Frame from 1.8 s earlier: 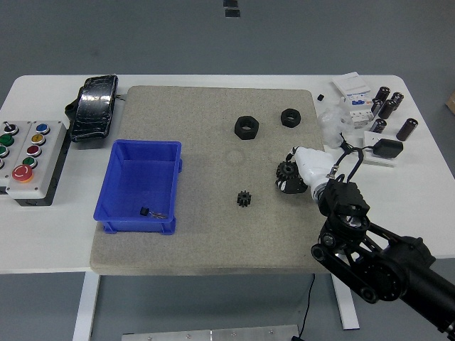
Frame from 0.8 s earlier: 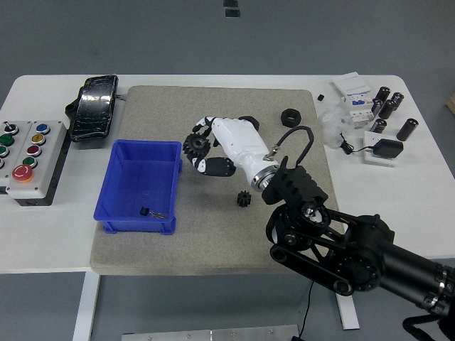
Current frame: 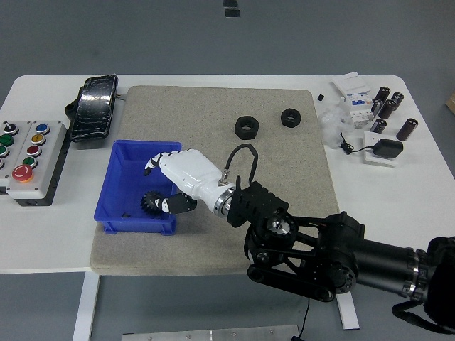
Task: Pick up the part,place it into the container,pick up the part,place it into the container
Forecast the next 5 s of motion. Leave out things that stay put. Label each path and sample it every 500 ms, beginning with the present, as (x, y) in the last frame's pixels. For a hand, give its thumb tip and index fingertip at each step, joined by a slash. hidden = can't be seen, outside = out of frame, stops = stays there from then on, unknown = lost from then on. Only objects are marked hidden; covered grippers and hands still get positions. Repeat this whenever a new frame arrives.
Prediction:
large black gear: (152, 203) (159, 164) (159, 165) (158, 165) (158, 167) (158, 170) (156, 175) (155, 185) (154, 196) stops
small black gear: hidden (244, 199) hidden hidden hidden (247, 204) (250, 210) stops
white and black robot hand: (156, 202)/(146, 173) (207, 175)/(204, 153) (217, 196)/(214, 172) (226, 211)/(224, 187) (236, 213)/(233, 191) (248, 213)/(243, 198) (254, 207)/(247, 198) (262, 188)/(256, 163) (261, 212)/(252, 176) (259, 208)/(247, 191) (280, 192)/(269, 177)

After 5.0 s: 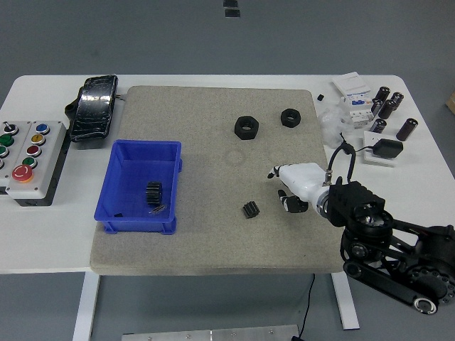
small black gear: (251, 210) (251, 210) (251, 210) (251, 210) (251, 210) (251, 209) (251, 209) (223, 173) (159, 164) (139, 206) (139, 217)
white and black robot hand: (280, 192)/(269, 177) (280, 201)/(270, 177) (272, 208)/(264, 179) (264, 213)/(257, 182) (257, 215)/(248, 186) (256, 215)/(243, 190) (256, 215)/(246, 200) (226, 182)/(218, 165) (164, 176)/(154, 154) (156, 185)/(143, 146) (210, 155)/(210, 120)
human hand on the left: outside outside outside outside outside (97, 41)/(100, 51) (201, 111)/(202, 122) (194, 75)/(193, 82) (147, 56)/(146, 60) (150, 61)/(146, 68) (135, 76)/(141, 74)
human hand on the right: outside outside outside outside outside outside outside (307, 57)/(310, 60) (274, 43)/(277, 47) (277, 57)/(278, 62) (296, 78)/(290, 73)

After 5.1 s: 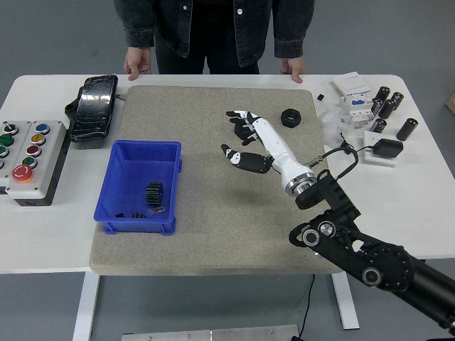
large black gear: (154, 193) (155, 177) (155, 170) stops
small black gear: (139, 217) (140, 198) (141, 190) stops
white and black robot hand: (223, 146)/(227, 114) (249, 139)/(258, 111) (267, 146)/(273, 118) (266, 178)/(271, 148) (231, 212)/(235, 179) (229, 202)/(233, 171) (228, 165)/(232, 134) (231, 154)/(241, 127) (235, 157)/(250, 135) (236, 158)/(253, 139) (237, 156)/(253, 136)
human hand on the left: (131, 79)/(139, 75) (137, 53)/(150, 56) (87, 6)/(85, 11) outside outside outside outside outside outside outside outside
human hand on the right: (300, 82)/(293, 75) (290, 67)/(282, 68) (193, 50)/(198, 56) outside outside outside outside outside outside outside outside

